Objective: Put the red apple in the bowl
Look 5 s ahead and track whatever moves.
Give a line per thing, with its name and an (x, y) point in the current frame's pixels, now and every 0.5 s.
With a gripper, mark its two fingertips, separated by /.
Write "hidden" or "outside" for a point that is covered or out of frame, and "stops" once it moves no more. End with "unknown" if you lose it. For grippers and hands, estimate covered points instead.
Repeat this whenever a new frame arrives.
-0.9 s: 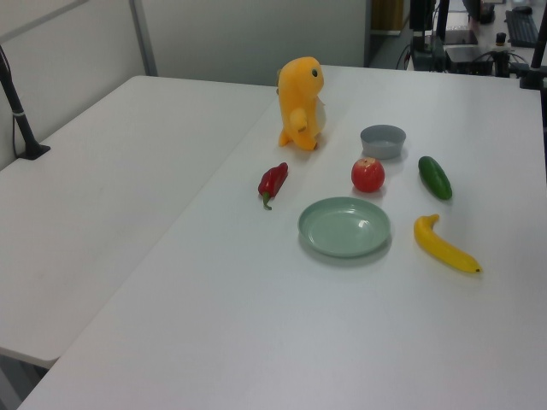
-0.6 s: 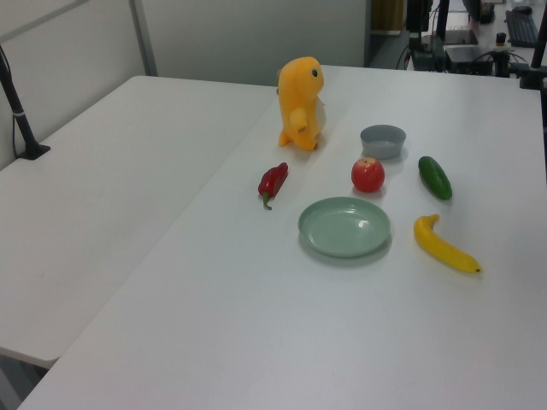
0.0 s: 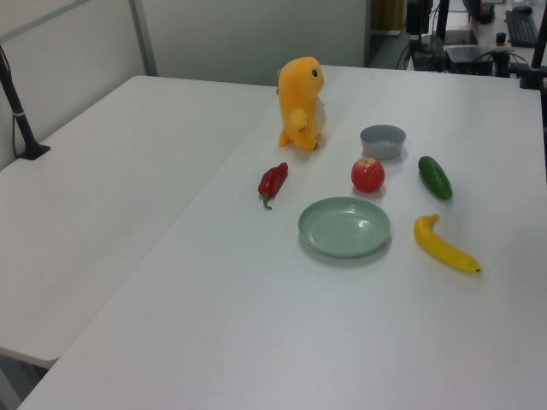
red apple: (368, 175) (368, 175) (368, 175) (368, 175) (368, 175) (368, 175) (368, 175) (368, 174) (367, 171) (378, 140) (383, 107)
gripper: (423, 34)/(415, 50) (424, 36)/(416, 52) (436, 43)/(429, 61) (417, 55)/(410, 71) (393, 90)/(391, 107) (380, 122)/(378, 140) (374, 148)/(372, 167) (374, 157)/(372, 176) (373, 160)/(371, 175) (385, 127)/(384, 140) (390, 96)/(387, 109)

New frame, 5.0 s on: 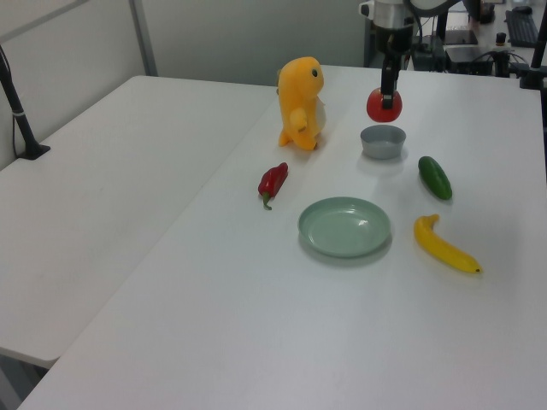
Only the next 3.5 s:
red apple: (384, 105) (390, 87) (382, 108) (384, 127) (382, 135) stops
gripper: (391, 94)/(387, 107) (398, 76)/(394, 89) (391, 98)/(386, 111) (391, 117)/(387, 130) (392, 118)/(387, 132) (392, 115)/(387, 132) (390, 108)/(384, 125) (391, 93)/(385, 110)

